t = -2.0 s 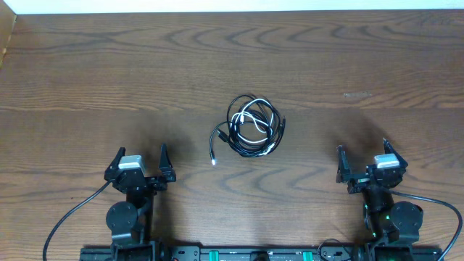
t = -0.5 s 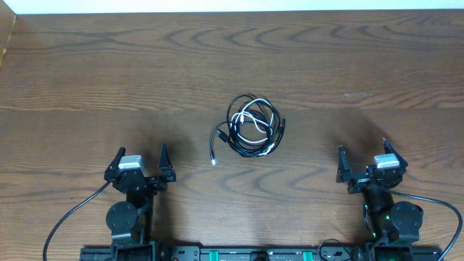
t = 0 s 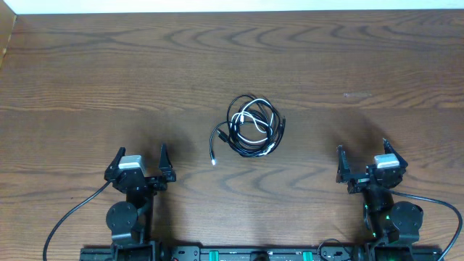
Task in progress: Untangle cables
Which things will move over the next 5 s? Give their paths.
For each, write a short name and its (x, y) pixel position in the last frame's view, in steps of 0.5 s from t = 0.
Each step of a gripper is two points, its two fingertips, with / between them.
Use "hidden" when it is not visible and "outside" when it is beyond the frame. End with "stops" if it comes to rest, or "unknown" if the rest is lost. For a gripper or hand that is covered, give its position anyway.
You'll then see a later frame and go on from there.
robot's left gripper: (125, 149)/(164, 146) (125, 149)/(164, 146) (123, 145)/(163, 143) (116, 138)/(159, 137) (98, 101)/(147, 102) (83, 59)/(136, 61) (73, 53)/(129, 55) (76, 68)/(134, 74) (94, 80)/(144, 86) (95, 73)/(146, 81) (105, 76)/(149, 85)
robot's right gripper: (341, 148)/(382, 141) (341, 148)/(382, 141) (343, 146)/(385, 140) (353, 137)/(400, 132) (363, 119)/(415, 112) (355, 62)/(409, 46) (345, 67)/(396, 48) (347, 55)/(401, 35) (344, 48)/(393, 35) (341, 41)/(390, 26) (328, 37)/(371, 21)

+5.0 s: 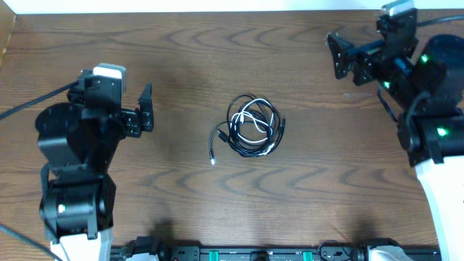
robot's left gripper: (105, 76)/(149, 85) (101, 77)/(143, 82) (74, 46)/(120, 47) (65, 29)/(113, 29) (74, 54)/(119, 49) (85, 52)/(125, 47) (148, 56)/(181, 58) (165, 83)/(193, 83) (171, 116)/(198, 114) (203, 122)/(226, 127) (202, 127)/(221, 135)
robot's right gripper: (328, 37)/(371, 21) (328, 40)/(370, 31) (342, 11)/(389, 5) (340, 23)/(387, 12) (343, 28)/(392, 17) (322, 43)/(364, 32) (267, 66)/(302, 47) (266, 77)/(299, 61) (264, 86)/(295, 71) (262, 86)/(293, 71) (265, 78)/(299, 61)

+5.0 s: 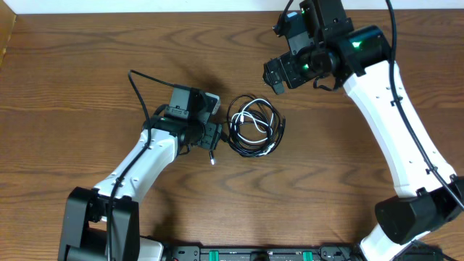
black cable: (252, 130) (252, 130) (252, 130) (252, 130) (239, 124) (217, 108) (214, 103) (217, 108) (219, 102) (219, 100) (236, 86)
white cable: (254, 123) (254, 123) (254, 123) (254, 123) (243, 118) (219, 110) (213, 114) (219, 120) (218, 120) (220, 118) (249, 98)
robot's left gripper: (202, 127)/(221, 135) (210, 134)/(222, 139) (216, 131)/(221, 133) (218, 130)/(219, 130) (216, 121)/(218, 121) (206, 87)/(207, 87) (202, 59)/(203, 60) (203, 35)/(205, 35) (199, 25)/(200, 25) (193, 24)/(194, 25) (180, 24)/(182, 25)
robot's right gripper: (265, 78)/(299, 61) (266, 77)/(300, 60) (267, 77)/(301, 59) (268, 78)/(302, 60) (268, 78)/(302, 60) (265, 91)/(298, 72) (252, 101)/(277, 83) (242, 111)/(261, 94) (227, 125)/(239, 113) (235, 110)/(235, 110) (270, 85)/(270, 85)

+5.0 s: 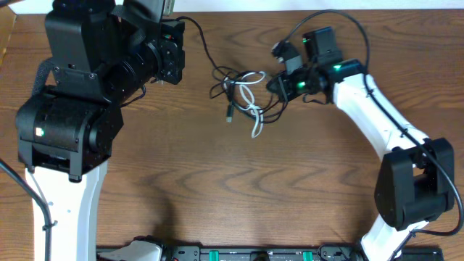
black cable: (236, 86) (243, 74) (245, 67) (262, 65) (277, 65) (289, 69) (239, 96) (219, 103) (216, 103) stops
white cable: (249, 98) (251, 88) (254, 73) (270, 75) (277, 70) (281, 72) (218, 93) (198, 98) stops
robot's left gripper: (180, 24)/(182, 25) (147, 14)/(149, 15) (76, 8)/(79, 8) (35, 7)/(38, 7) outside outside outside (92, 5)/(126, 6) (138, 47)/(160, 47) (171, 95)/(188, 95) (172, 105)/(187, 106)
robot's right gripper: (270, 85)/(270, 85) (312, 70)/(312, 70) (334, 71)/(334, 71) (375, 75)/(375, 75) (404, 82)/(404, 82) (424, 89)/(424, 89) (363, 78)/(375, 79) (284, 92)/(300, 87) (248, 112)/(262, 102) (241, 106)/(254, 95) (222, 110)/(234, 98)

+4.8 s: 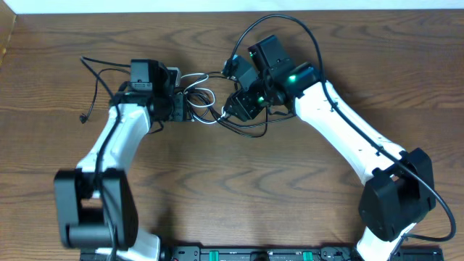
robot's left gripper: (172, 106)/(188, 107) (171, 100)/(187, 99) (173, 86)/(188, 83) (188, 93)/(198, 92) (191, 90)/(194, 90) (185, 86)/(189, 86) (178, 69)/(182, 69) (161, 68)/(175, 67) (145, 69)/(160, 68) (150, 66)/(166, 65) (150, 63)/(166, 62)
robot's right gripper: (226, 109)/(238, 97) (222, 110)/(234, 97) (225, 106)/(237, 94) (224, 106)/(237, 93) (225, 106)/(238, 92) (229, 102)/(244, 89) (234, 102)/(249, 89) (226, 106)/(239, 93) (221, 120)/(230, 112) (231, 117)/(235, 89) (244, 101)/(243, 66)

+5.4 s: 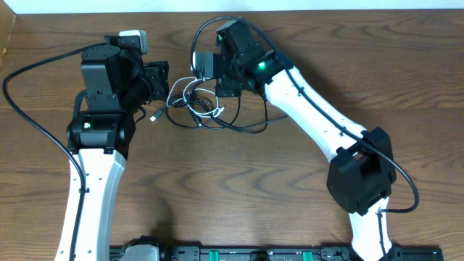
black cable: (214, 106) (214, 106) (214, 106) (214, 106) (214, 106) (216, 103) (229, 86) (239, 70) stops
white cable: (196, 97) (196, 97) (196, 97) (196, 97) (196, 97) (197, 93) (210, 71) (237, 56) stops
robot's left gripper: (150, 64)/(166, 64) (112, 60)/(129, 57) (113, 61)/(130, 58) (113, 61)/(130, 58) (113, 61)/(130, 58) (118, 63)/(134, 60) (147, 66)/(158, 65) (182, 64)/(193, 64) (168, 52)/(185, 51) (158, 43)/(178, 43) (151, 40)/(173, 41)
robot's right gripper: (218, 84)/(219, 48) (216, 92)/(217, 60) (202, 87)/(199, 63) (204, 93)/(203, 74) (207, 83)/(207, 80) (206, 69)/(206, 69) (217, 29)/(217, 29) (218, 10)/(219, 10) (232, 41)/(235, 28) (237, 71)/(240, 57) (234, 80)/(239, 60)

